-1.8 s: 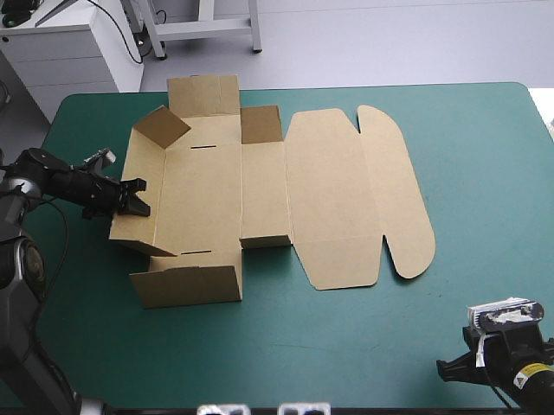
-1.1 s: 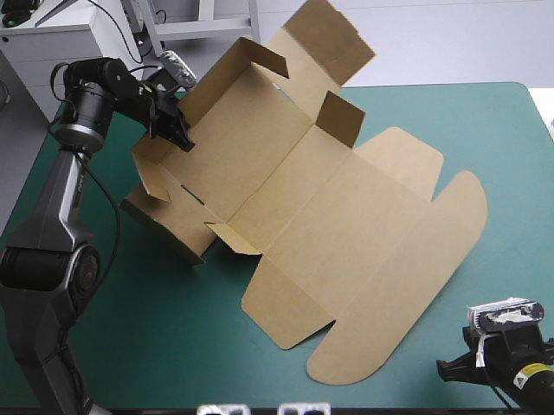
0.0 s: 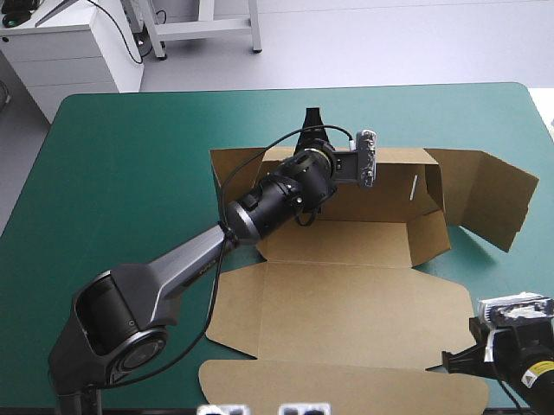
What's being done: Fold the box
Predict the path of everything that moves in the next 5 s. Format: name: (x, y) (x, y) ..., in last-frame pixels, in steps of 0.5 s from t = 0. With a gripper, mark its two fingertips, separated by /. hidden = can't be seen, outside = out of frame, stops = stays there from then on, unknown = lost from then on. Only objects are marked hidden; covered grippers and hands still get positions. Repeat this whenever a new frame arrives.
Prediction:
brown cardboard box: (354, 281) (355, 282) (355, 283) (356, 284) (355, 284) (354, 284) (349, 285) (344, 286) stops
right gripper: (479, 349)/(485, 348) (474, 270)/(479, 269) (469, 191)/(474, 191) (464, 132)/(469, 132) (461, 145)/(466, 145) (458, 159)/(463, 159) (448, 184)/(453, 184) (438, 210)/(443, 210) (427, 221)/(431, 223) (415, 224)/(419, 226) (426, 241)/(430, 242)

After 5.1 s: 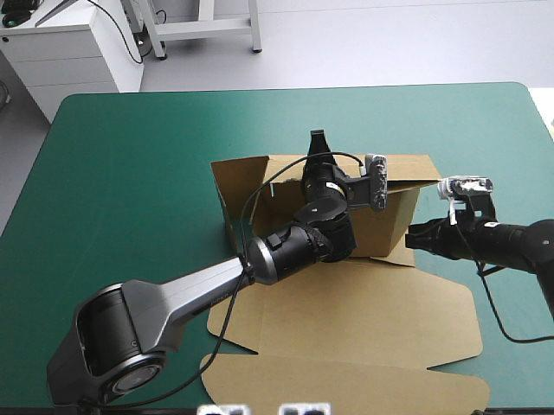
right gripper: (430, 246)/(435, 247) (404, 260)/(407, 265) (399, 254)/(403, 258) (401, 246)/(404, 250) (404, 237)/(406, 242) (453, 223)/(458, 225) (516, 185)/(521, 185) (493, 170)/(498, 171) (468, 188)/(473, 190) (466, 212)/(471, 213) (457, 223)/(465, 227)

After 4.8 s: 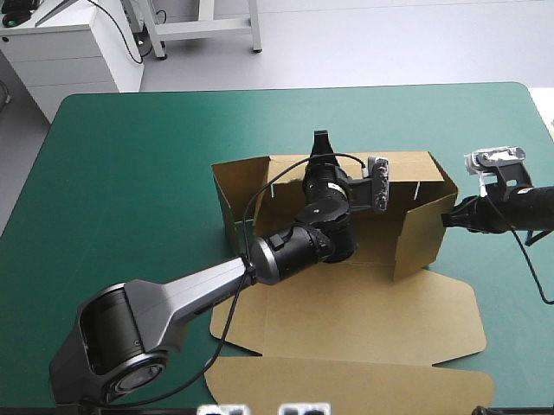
brown cardboard box: (346, 286) (346, 287) (345, 287) (349, 285) (356, 282) (363, 279) (373, 278) (358, 278) (340, 278) (323, 278) (317, 280)
left gripper: (320, 165)/(320, 172) (320, 165)/(320, 172) (320, 165)/(320, 172) (321, 166)/(321, 172) (321, 166)/(322, 173) (322, 167)/(323, 174) (324, 177)/(327, 184) (276, 160)/(263, 158) (223, 140)/(193, 129) (171, 120)/(123, 99) (77, 150)/(71, 150)
right gripper: (467, 223)/(471, 225) (442, 224)/(455, 231) (417, 225)/(439, 236) (409, 221)/(433, 232) (414, 215)/(434, 220) (418, 209)/(435, 209) (418, 200)/(431, 200) (409, 197)/(420, 198) (398, 196)/(408, 196) (388, 194)/(397, 195) (383, 200)/(391, 199)

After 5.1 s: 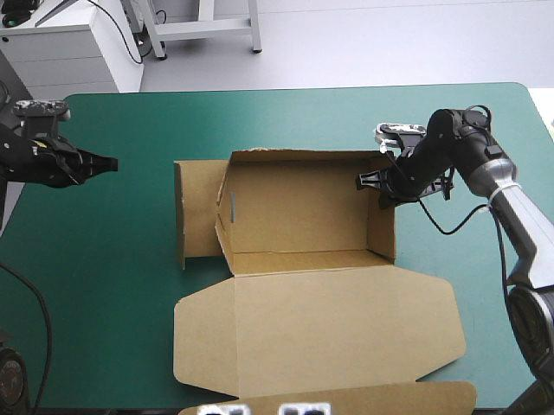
brown cardboard box: (317, 282) (320, 282) (319, 281) (320, 281) (321, 279) (323, 255) (325, 231) (325, 211) (309, 223) (291, 226) (288, 230)
left gripper: (82, 176)/(77, 176) (90, 192)/(85, 192) (90, 193)/(85, 193) (90, 193)/(85, 193) (93, 191)/(88, 191) (113, 171)/(109, 170) (134, 152)/(130, 148) (154, 134)/(150, 129) (173, 138)/(170, 133) (189, 144)/(188, 138) (198, 170)/(198, 163)
right gripper: (381, 203)/(389, 202) (353, 185)/(365, 183) (362, 151)/(375, 149) (360, 179)/(374, 176) (359, 204)/(374, 200) (376, 180)/(388, 177) (393, 155)/(403, 154) (405, 134)/(413, 134) (379, 134)/(387, 134) (355, 133)/(363, 133) (349, 139)/(357, 138)

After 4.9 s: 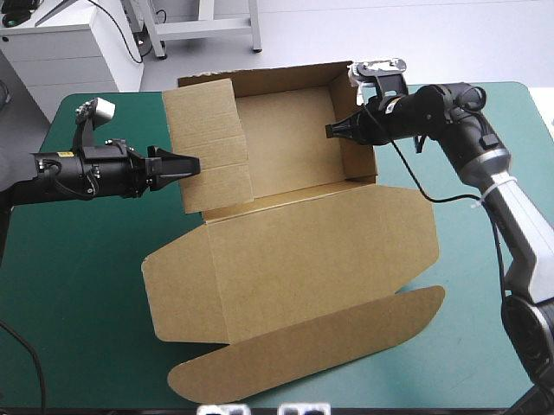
brown cardboard box: (289, 229) (276, 239) (264, 248) (270, 251) (272, 255) (271, 266) (261, 267) (237, 266) (256, 268) (276, 279) (276, 276)
left gripper: (199, 169)/(199, 162) (188, 177)/(185, 173) (178, 184)/(171, 185) (180, 185)/(174, 186) (185, 186)/(178, 186) (198, 199)/(181, 199) (182, 194)/(172, 194) (165, 184)/(157, 184) (181, 186)/(174, 186) (203, 197)/(196, 197) (206, 196)/(199, 196)
right gripper: (351, 137)/(358, 137) (334, 147)/(342, 147) (319, 157)/(327, 156) (329, 160)/(337, 159) (334, 164)/(342, 163) (329, 173)/(337, 173) (326, 176)/(334, 175) (316, 179)/(324, 178) (328, 180)/(336, 179) (341, 190)/(349, 189) (339, 191)/(347, 190)

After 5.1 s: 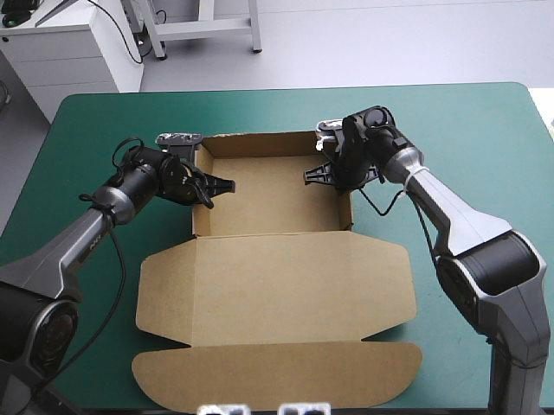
brown cardboard box: (275, 276) (273, 268) (275, 266) (275, 268) (274, 269) (274, 269) (274, 268) (312, 248) (375, 223) (463, 209) (475, 212)
left gripper: (206, 195)/(199, 195) (208, 195)/(201, 195) (209, 195)/(201, 194) (207, 189)/(190, 186) (206, 182)/(179, 179) (187, 168)/(161, 164) (147, 191)/(119, 185) (126, 234)/(101, 228) (112, 269)/(90, 264) stops
right gripper: (338, 191)/(346, 190) (336, 190)/(345, 189) (323, 187)/(347, 184) (324, 173)/(350, 169) (326, 158)/(352, 155) (329, 146)/(356, 143) (327, 174)/(347, 171) (365, 164)/(379, 162) (439, 150)/(447, 150) (546, 150)/(552, 152) outside

